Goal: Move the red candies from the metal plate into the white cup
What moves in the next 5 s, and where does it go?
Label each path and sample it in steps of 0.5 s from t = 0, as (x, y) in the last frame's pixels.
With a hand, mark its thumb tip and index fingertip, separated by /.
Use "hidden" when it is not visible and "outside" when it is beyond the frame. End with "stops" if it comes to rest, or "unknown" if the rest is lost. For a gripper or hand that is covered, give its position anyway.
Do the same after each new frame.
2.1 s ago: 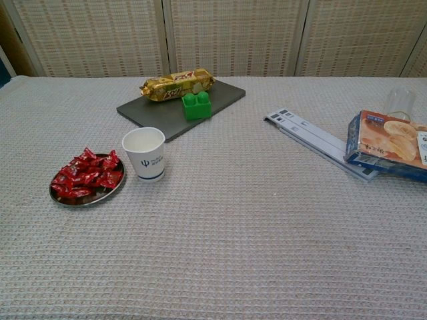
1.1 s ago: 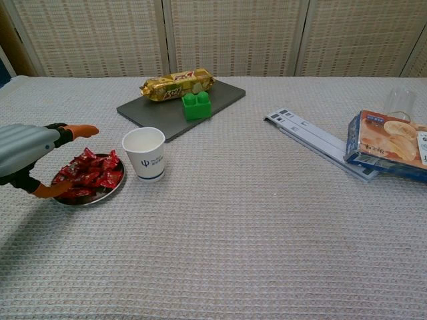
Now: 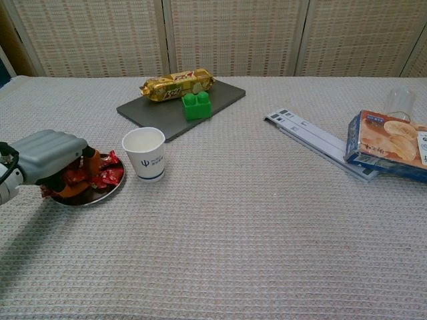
red wrapped candy: (92, 178) (93, 175) (91, 167) (97, 143) (142, 123) (153, 136) (158, 137) (162, 136) hidden hidden hidden
red wrapped candy: (59, 187) (55, 189) (51, 203) stops
red wrapped candy: (51, 190) (23, 209) stops
red wrapped candy: (68, 173) (65, 173) (55, 177) stops
red wrapped candy: (72, 173) (71, 176) (69, 182) stops
robot hand with orange fingertips: (89, 183)/(93, 175) (88, 179)/(95, 169) (85, 171)/(89, 163) (92, 144)/(95, 140) (135, 124)/(138, 121) (147, 137)/(150, 133) (153, 140)/(158, 135) (155, 138)/(163, 131) (153, 134)/(176, 113) (67, 184)/(100, 134) (40, 218)/(75, 166)

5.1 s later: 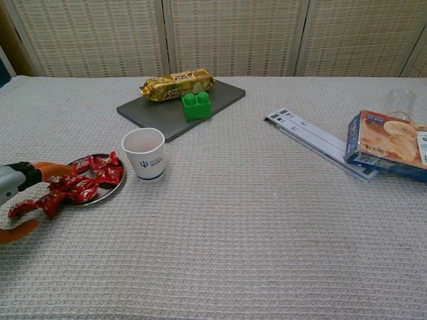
round metal plate: (87, 179) (87, 179) (83, 184) (78, 189) stops
red wrapped candy: (51, 203) (49, 203) (36, 206) (26, 202) (68, 165) (128, 132) (148, 140) (147, 149) stops
red wrapped candy: (23, 209) (23, 209) (19, 210) (15, 210) (13, 209) (13, 209) (13, 209) (13, 209) (13, 209) (11, 213) (61, 175)
red wrapped candy: (55, 177) (58, 176) (50, 180) (42, 185) stops
red wrapped candy: (81, 185) (81, 185) (76, 190) (71, 194) stops
red wrapped candy: (69, 182) (71, 182) (67, 184) (62, 187) stops
red wrapped candy: (84, 195) (85, 195) (79, 201) (73, 208) stops
red wrapped candy: (68, 193) (68, 193) (62, 198) (56, 202) stops
red wrapped candy: (109, 175) (109, 175) (104, 181) (99, 188) stops
red wrapped candy: (107, 161) (107, 161) (104, 166) (100, 171) stops
robot hand with orange fingertips: (37, 222)/(72, 171) (41, 221)/(63, 194) (40, 218)/(52, 202) (42, 204)/(45, 198) (83, 165)/(85, 162) (135, 138)/(142, 131) (144, 139)/(164, 115) (74, 177)/(102, 136) (6, 219)/(27, 185) (3, 221)/(13, 204) (56, 180)/(63, 169)

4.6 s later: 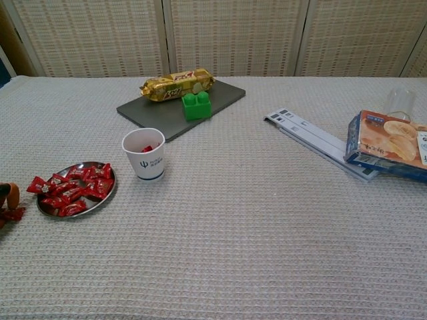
round metal plate: (76, 190) (76, 190) (76, 190) (76, 190) (76, 190) (76, 190) (77, 184) (76, 181) stops
red wrapped candy: (11, 215) (79, 160) (129, 136) (142, 149) stops
red wrapped candy: (41, 186) (41, 186) (41, 186) hidden (41, 186) (41, 186) (40, 189) (40, 196) (44, 187) (117, 144) (146, 145)
red wrapped candy: (71, 195) (71, 195) (71, 195) (71, 195) (71, 195) (71, 195) (72, 189) (71, 185) stops
red wrapped candy: (61, 188) (61, 188) (61, 188) (61, 188) (61, 188) (61, 188) (57, 186) (48, 185) (43, 184) stops
red wrapped candy: (72, 209) (72, 209) (72, 209) (72, 209) (72, 209) (72, 209) (74, 203) (81, 195) stops
red wrapped candy: (54, 202) (54, 202) (54, 202) (54, 202) (54, 202) (54, 202) (57, 199) (56, 194) (54, 192) stops
red wrapped candy: (99, 189) (99, 189) (99, 189) (99, 189) (99, 189) (99, 189) (100, 184) (100, 177) stops
red wrapped candy: (100, 172) (100, 172) (100, 172) (100, 172) (100, 172) (100, 172) (101, 168) (97, 163) stops
robot hand with orange fingertips: (4, 220)/(12, 208) (74, 165)/(82, 154) (127, 134)/(141, 118) (132, 142)/(158, 107) (84, 173)/(116, 124) (36, 213)/(72, 164) (41, 207)/(66, 177) (45, 203)/(55, 189) (53, 188)/(60, 181) (121, 148)/(128, 141) (144, 142)/(166, 113)

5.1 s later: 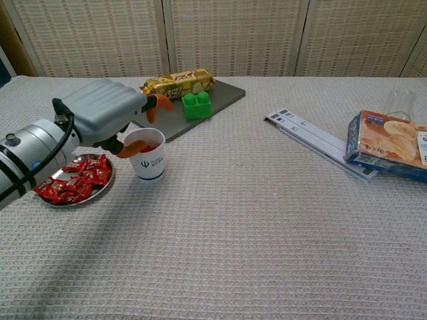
red wrapped candy: (71, 185) (71, 185) (67, 187) (65, 188) (65, 189) (67, 183) (84, 151) (135, 137) (149, 144) stops
red wrapped candy: (42, 184) (42, 184) (42, 188) (43, 190) (17, 216) (0, 233) stops
red wrapped candy: (82, 193) (82, 193) (86, 191) (87, 190) (89, 188) (91, 187) stops
red wrapped candy: (54, 191) (54, 191) (55, 188) (54, 187) (53, 185) (54, 181) stops
robot hand with orange fingertips: (145, 143)/(171, 109) (59, 190)/(88, 148) (58, 193)/(80, 174) (58, 194)/(75, 185) (60, 194)/(72, 185) (63, 189)/(72, 179) (81, 156)/(88, 146) (132, 142)/(139, 133) (126, 144)/(151, 106) (24, 216)/(43, 172) (0, 239)/(7, 210)

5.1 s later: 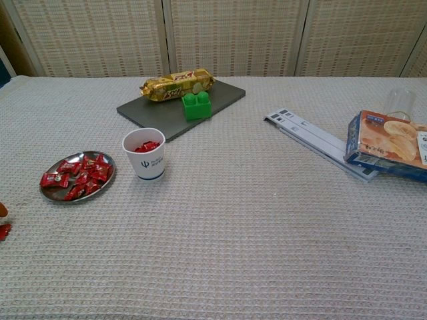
red wrapped candy: (0, 233) (3, 227) (83, 130) (127, 136) (138, 144) stops
red wrapped candy: (92, 187) (92, 187) (92, 187) (92, 187) (92, 187) (92, 187) (92, 187) (92, 186) (90, 183) (81, 183) (77, 181)
red wrapped candy: (100, 172) (100, 172) (100, 172) (100, 172) (100, 172) (100, 172) (100, 172) (100, 172) (95, 172) (81, 171) (80, 171)
robot hand with orange fingertips: (0, 240)/(5, 215) (0, 231)/(4, 222) (77, 137)/(85, 125) (120, 141)/(130, 129) (120, 148)/(138, 120) (59, 178)/(85, 131) (57, 199)/(83, 158) (76, 190)/(100, 157) (82, 189)/(98, 170) (77, 185)/(83, 181) (73, 183)/(78, 178)

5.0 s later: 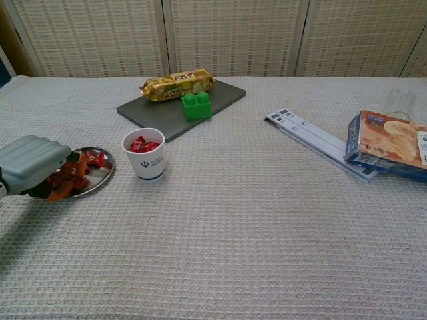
red wrapped candy: (77, 181) (75, 177) (77, 157) (139, 123) (153, 141) stops
red wrapped candy: (52, 181) (51, 180) (51, 180) (51, 180) (51, 180) (51, 180) (51, 178) (50, 176) (44, 179) (45, 173) (92, 127)
robot hand with orange fingertips: (73, 183)/(78, 178) (70, 180)/(77, 171) (73, 158)/(79, 152) (134, 123)/(140, 118) (145, 137)/(158, 121) (89, 158)/(109, 134) (61, 175)/(84, 152) (63, 178)/(81, 161) (59, 183)/(81, 164) (60, 174)/(63, 170) (111, 130)/(113, 127)

